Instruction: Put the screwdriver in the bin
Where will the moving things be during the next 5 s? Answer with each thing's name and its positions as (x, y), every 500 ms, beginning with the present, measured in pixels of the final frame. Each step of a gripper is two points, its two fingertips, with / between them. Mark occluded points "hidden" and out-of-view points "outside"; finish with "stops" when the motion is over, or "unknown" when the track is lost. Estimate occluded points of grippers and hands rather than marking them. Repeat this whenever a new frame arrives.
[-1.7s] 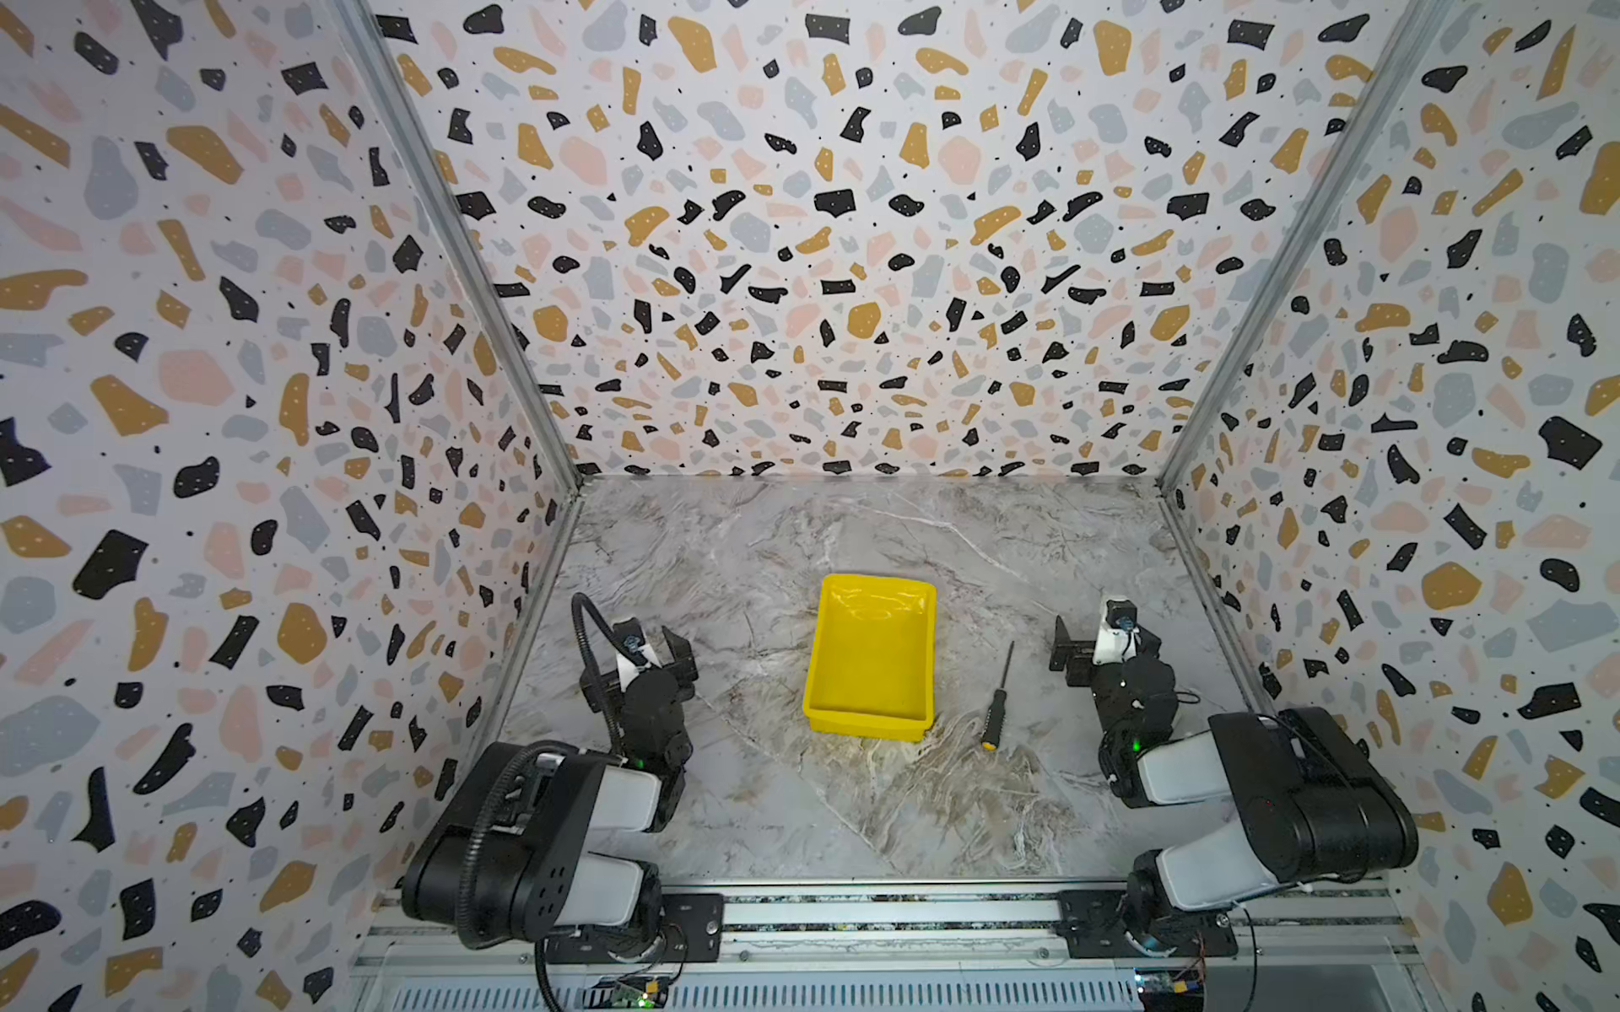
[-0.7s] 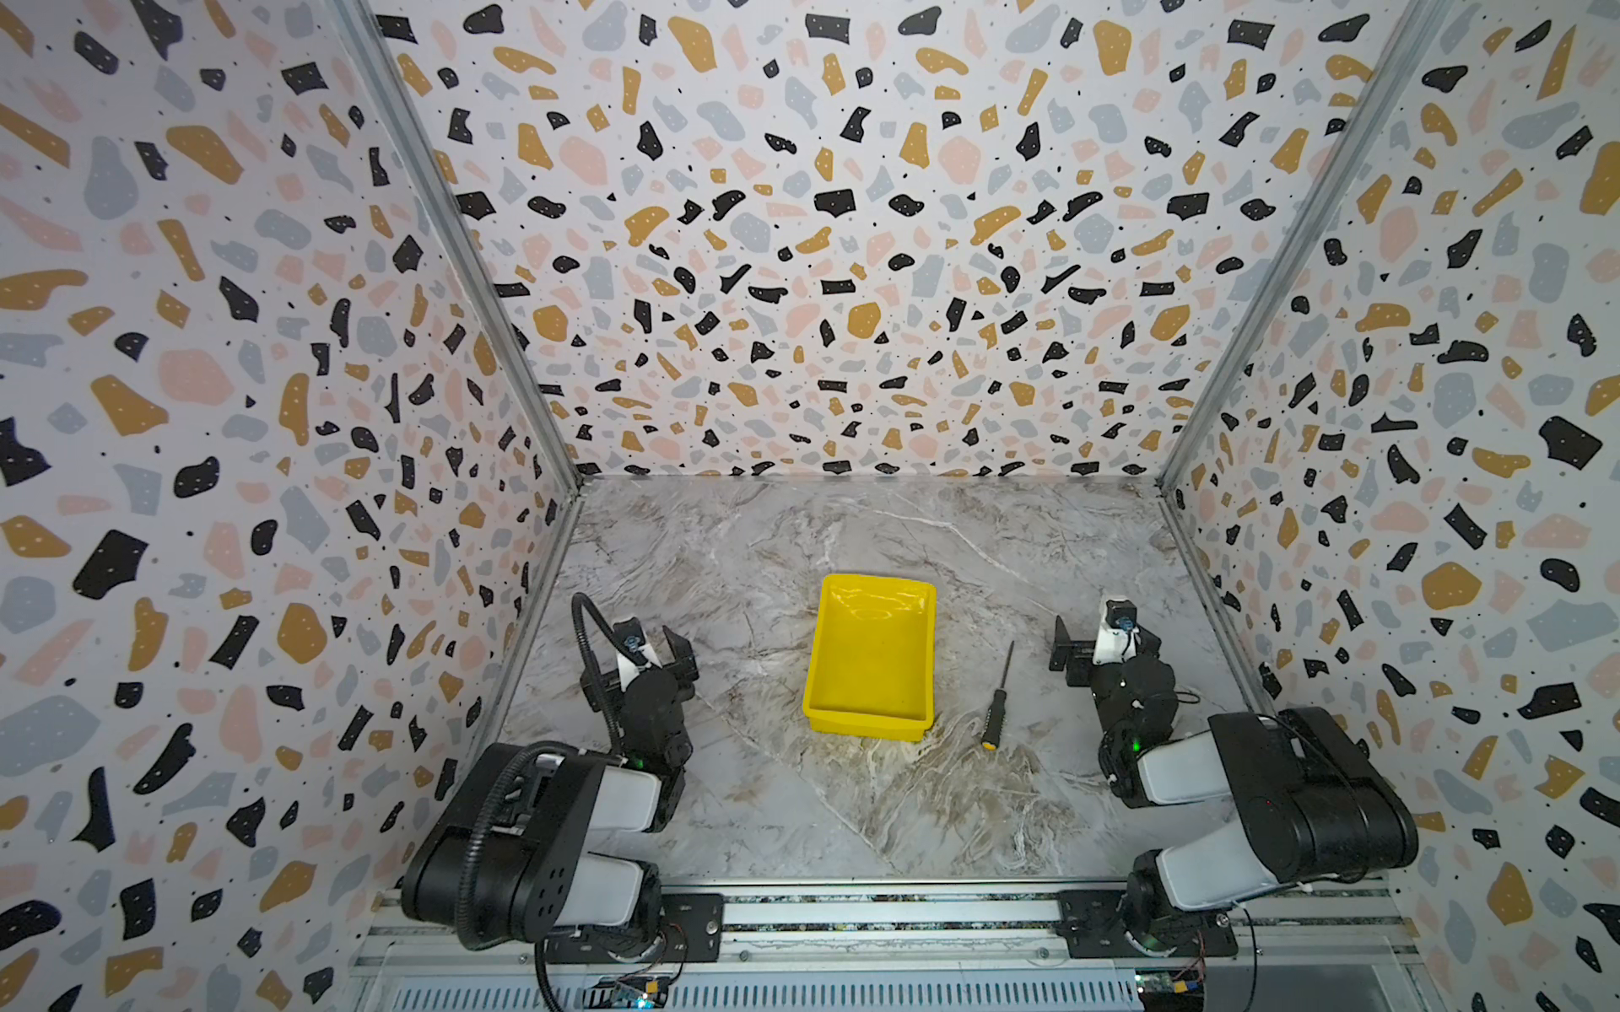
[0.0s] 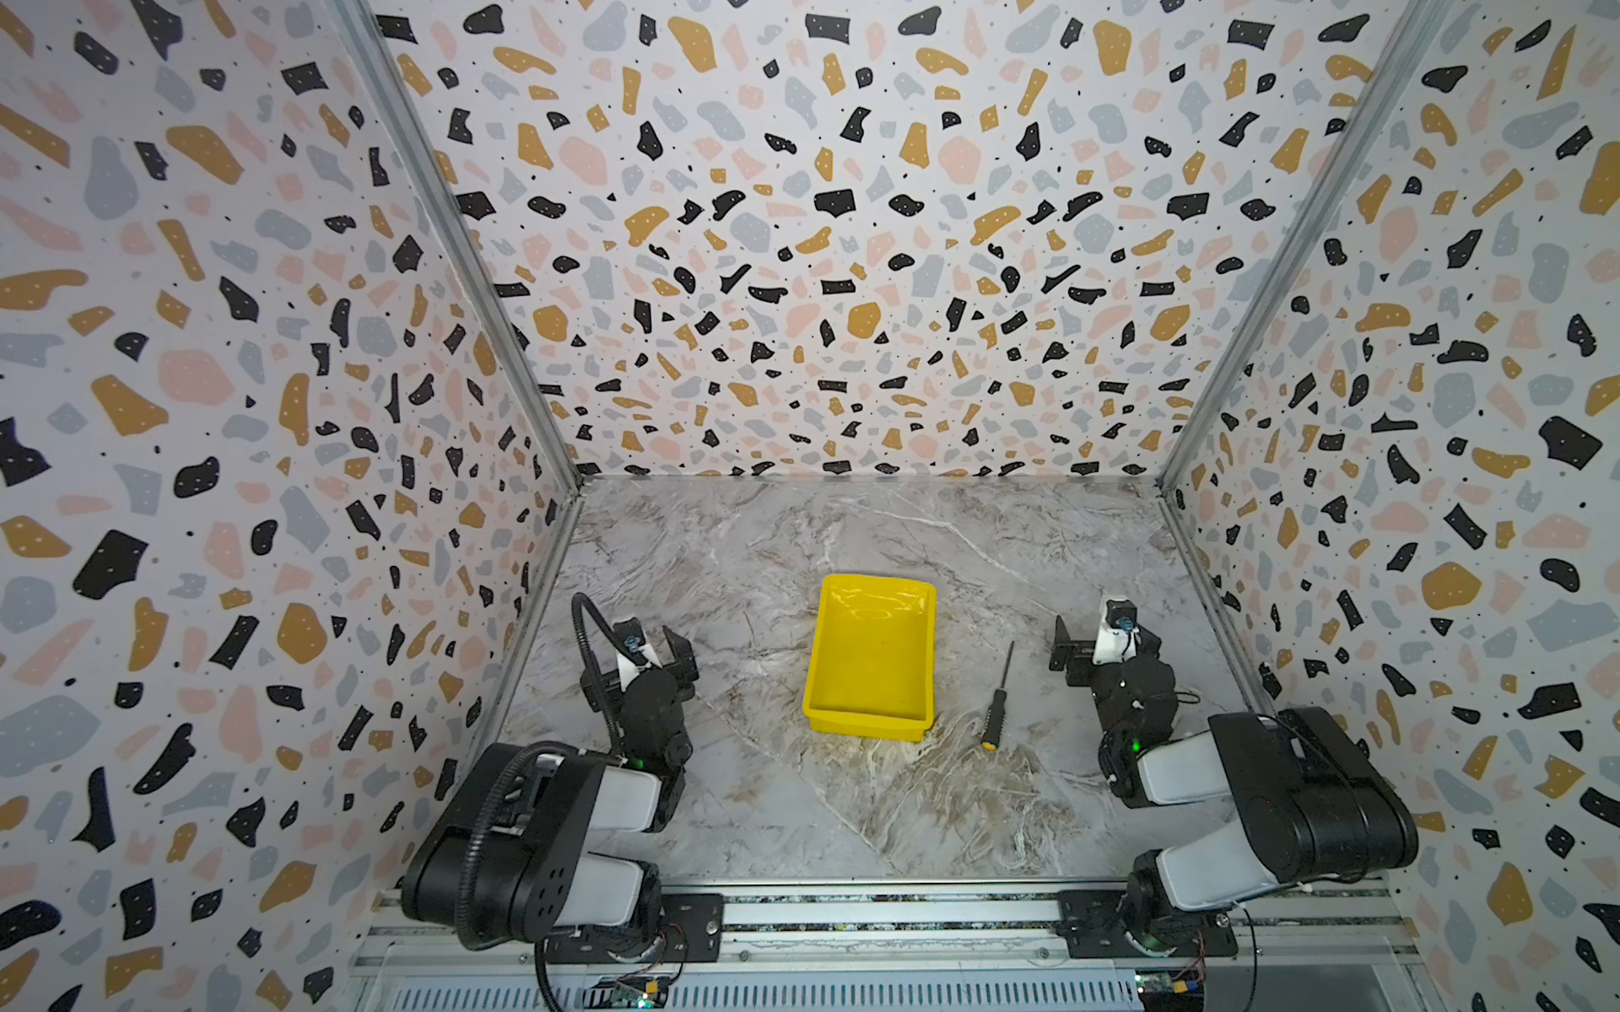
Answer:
black and yellow screwdriver: (997, 703) (997, 703) (997, 703) (997, 703) (997, 703) (997, 703) (997, 703) (997, 703) (1000, 703) (1006, 694) (946, 655)
left gripper: (590, 660)/(666, 627) (602, 612)/(682, 588) (638, 621)/(711, 608) (646, 660)/(709, 647) (629, 682)/(688, 658) (622, 689)/(680, 658) stops
right gripper: (1058, 617)/(1139, 625) (1045, 588)/(1128, 591) (1048, 636)/(1119, 631) (1057, 673)/(1116, 679) (1084, 668)/(1135, 691) (1049, 685)/(1094, 700) (979, 712)/(1023, 713) (981, 719)/(1020, 721) (985, 721)/(1012, 724) (993, 711)/(1011, 714) (932, 682)/(951, 684)

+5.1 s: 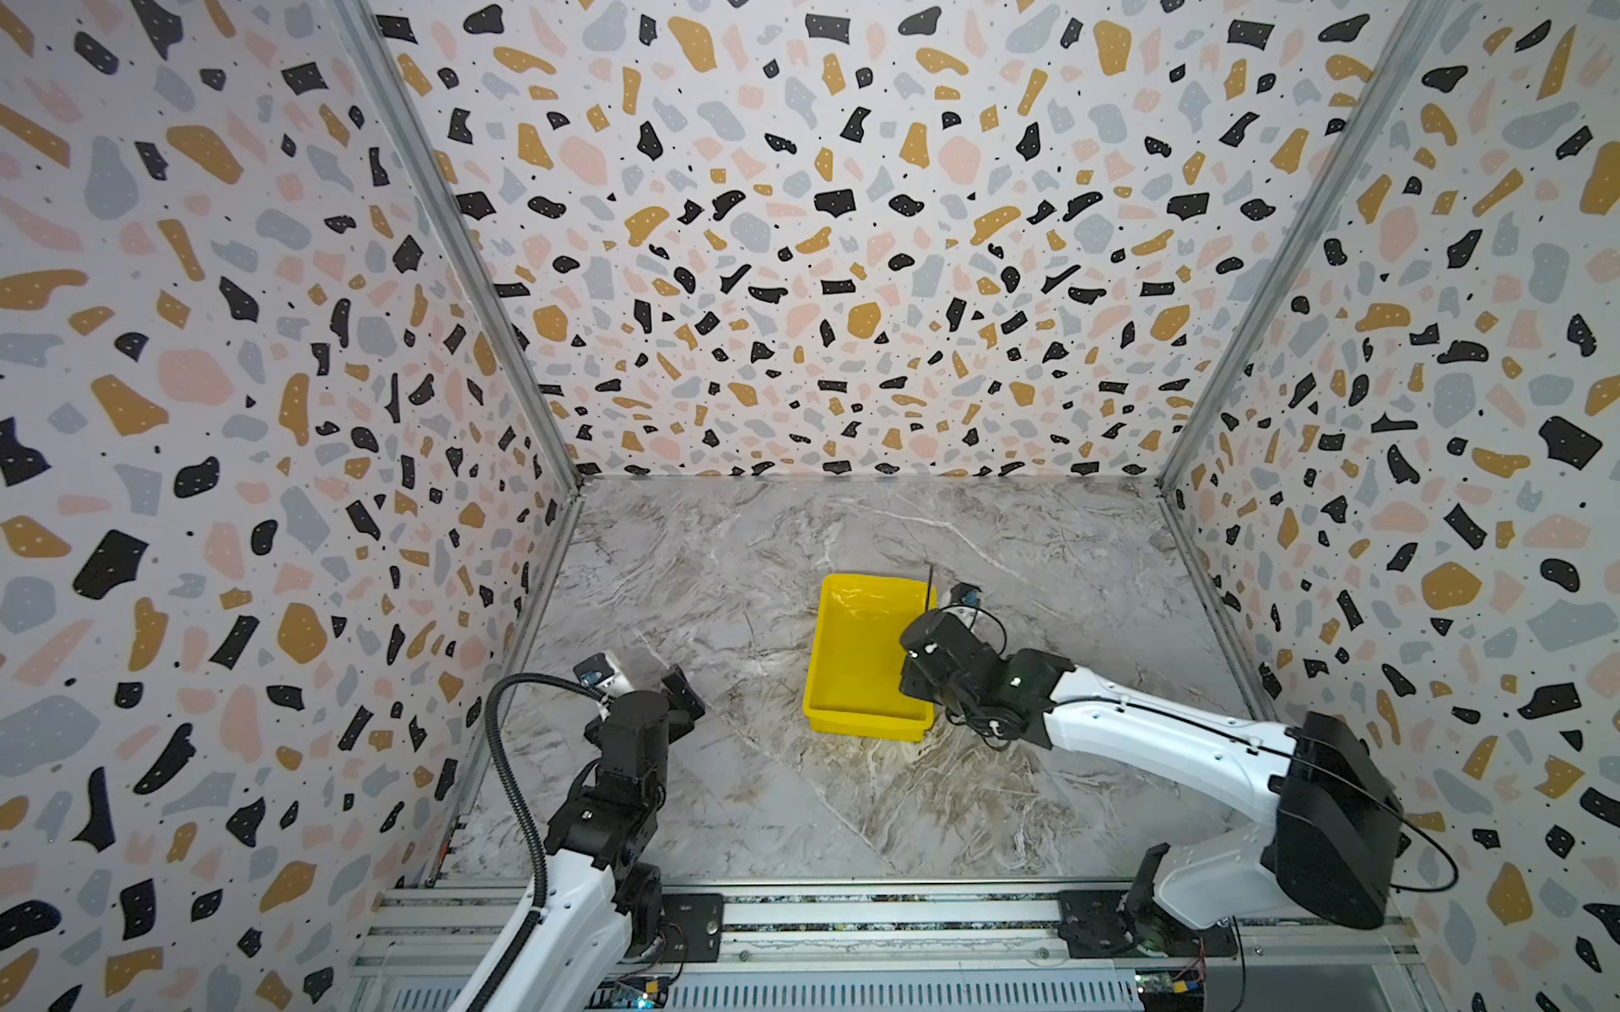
black and yellow screwdriver: (924, 643) (883, 647) (876, 648) (864, 654) (850, 663) stops
left gripper: (620, 698)/(673, 665) (620, 698)/(673, 665) (619, 698)/(673, 665) (618, 698)/(673, 665) (618, 698)/(673, 665) (618, 698)/(673, 665) (618, 698)/(673, 665) (618, 698)/(673, 665) (618, 697)/(675, 664) (613, 689)/(674, 656) (591, 646)/(666, 613)
right gripper: (909, 673)/(929, 676) (868, 673)/(886, 678) (863, 673)/(880, 678) (855, 674)/(883, 681) (866, 664)/(919, 673) (954, 642)/(1035, 637) (1040, 638)/(1116, 637) (1076, 612)/(1152, 626) (1068, 616)/(1148, 630) stops

